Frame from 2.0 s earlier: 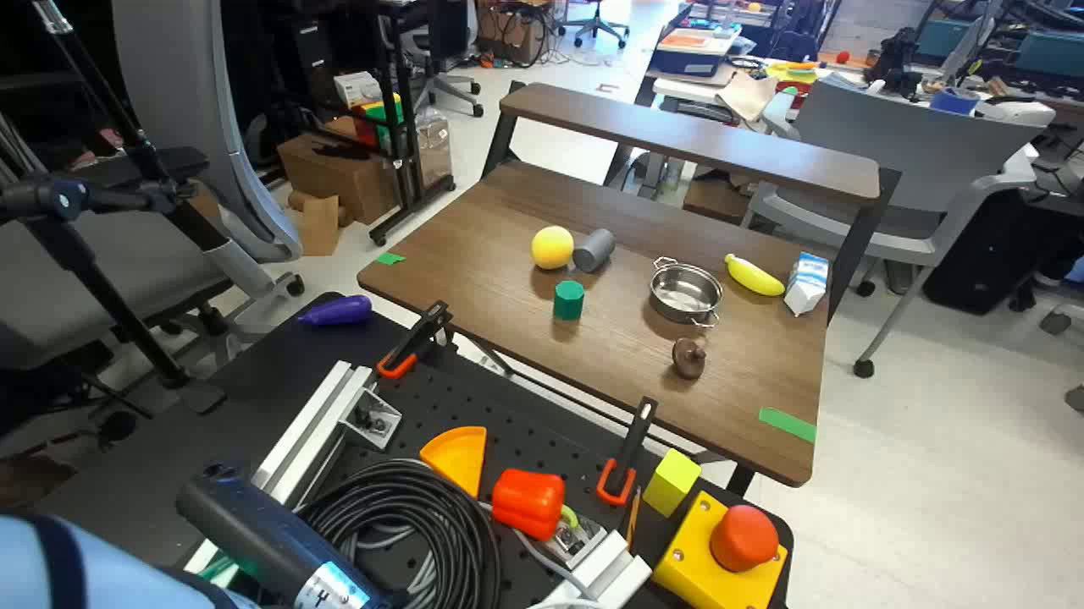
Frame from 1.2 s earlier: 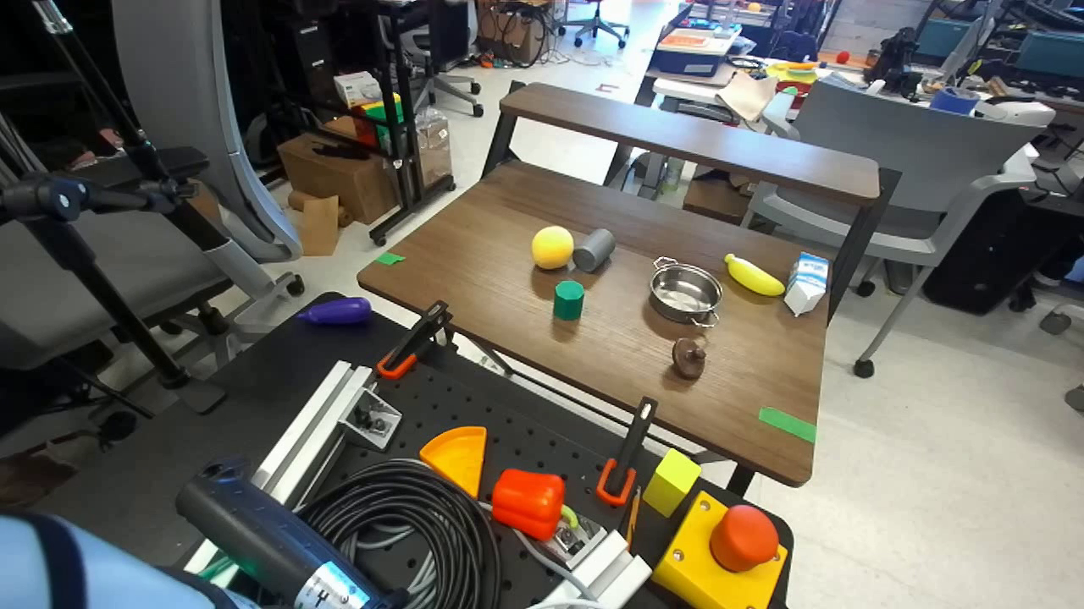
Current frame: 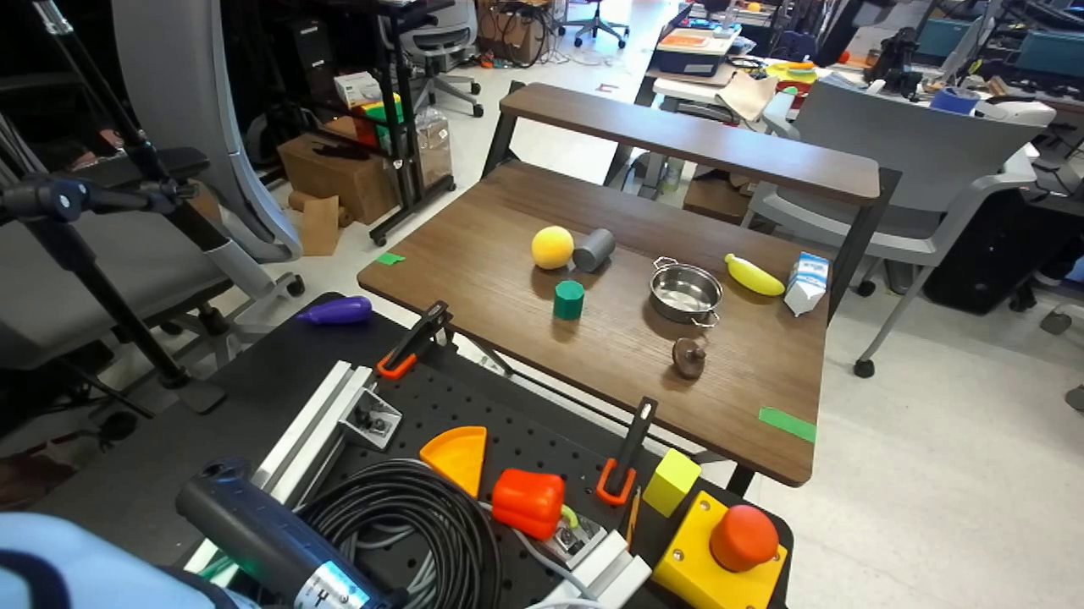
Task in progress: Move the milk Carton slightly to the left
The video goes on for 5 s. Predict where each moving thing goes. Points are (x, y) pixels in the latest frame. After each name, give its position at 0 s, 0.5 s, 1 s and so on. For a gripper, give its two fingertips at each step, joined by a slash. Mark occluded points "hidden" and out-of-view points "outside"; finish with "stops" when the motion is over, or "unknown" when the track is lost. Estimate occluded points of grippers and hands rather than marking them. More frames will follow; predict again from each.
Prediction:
gripper: (824, 64)/(723, 16) (877, 92)/(771, 63) (967, 63)/(849, 48) (969, 134)/(863, 119) (946, 203)/(854, 181) (855, 234)/(785, 210) (851, 254)/(785, 229) (828, 275)/(767, 250) (830, 277)/(770, 253) (835, 281)/(775, 257) (829, 287)/(773, 263)

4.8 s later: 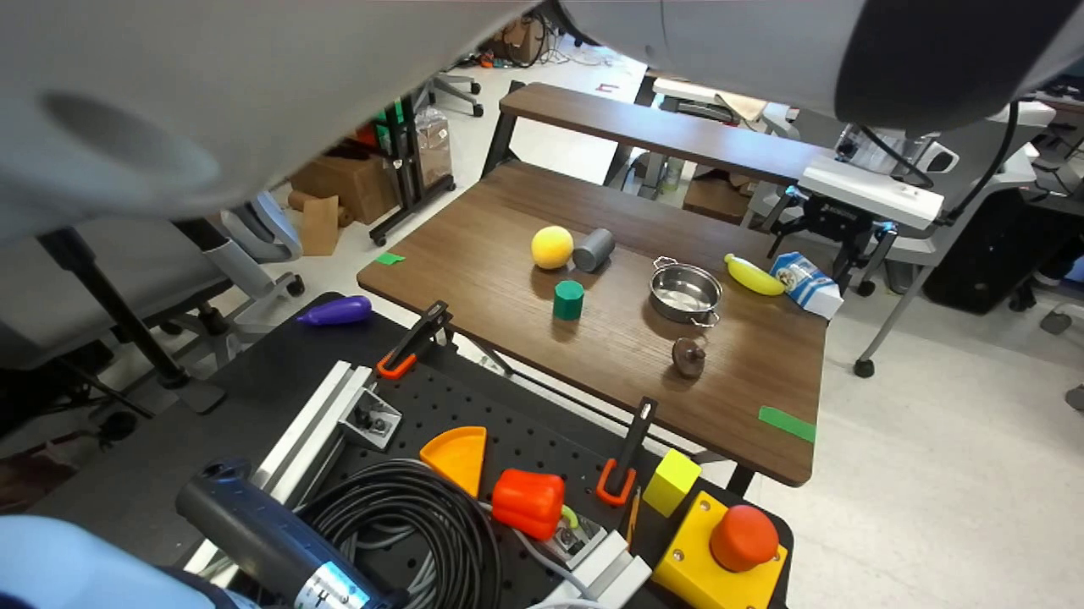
blue and white milk carton: (806, 284) (798, 279) (808, 260) (817, 239) (772, 252) (718, 265) (688, 258) (658, 251) (638, 254) (633, 271) (628, 288)
gripper: (832, 285)/(773, 260) (815, 288)/(778, 273) (815, 277)/(788, 267) (829, 245)/(799, 236) (782, 257)/(753, 250) (724, 268)/(695, 264) (666, 245)/(636, 243) (654, 236)/(625, 234) (650, 259)/(622, 257) (641, 280)/(615, 277) (653, 274)/(601, 269)

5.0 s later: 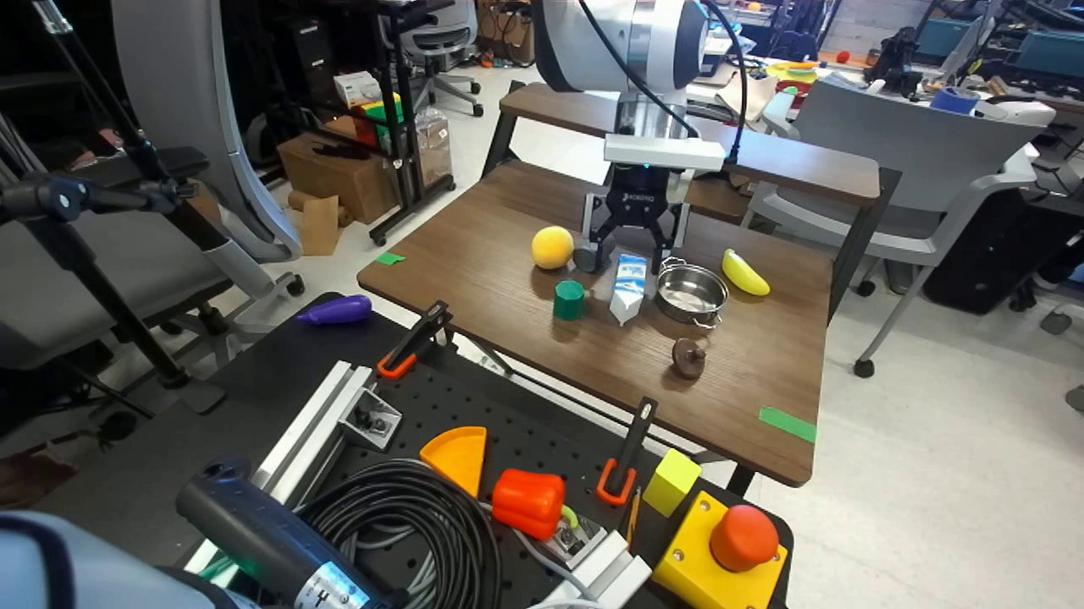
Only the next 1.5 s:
gripper: (653, 274)/(601, 269) (661, 258)/(601, 253) (682, 217)/(617, 214) (694, 212)/(626, 208)

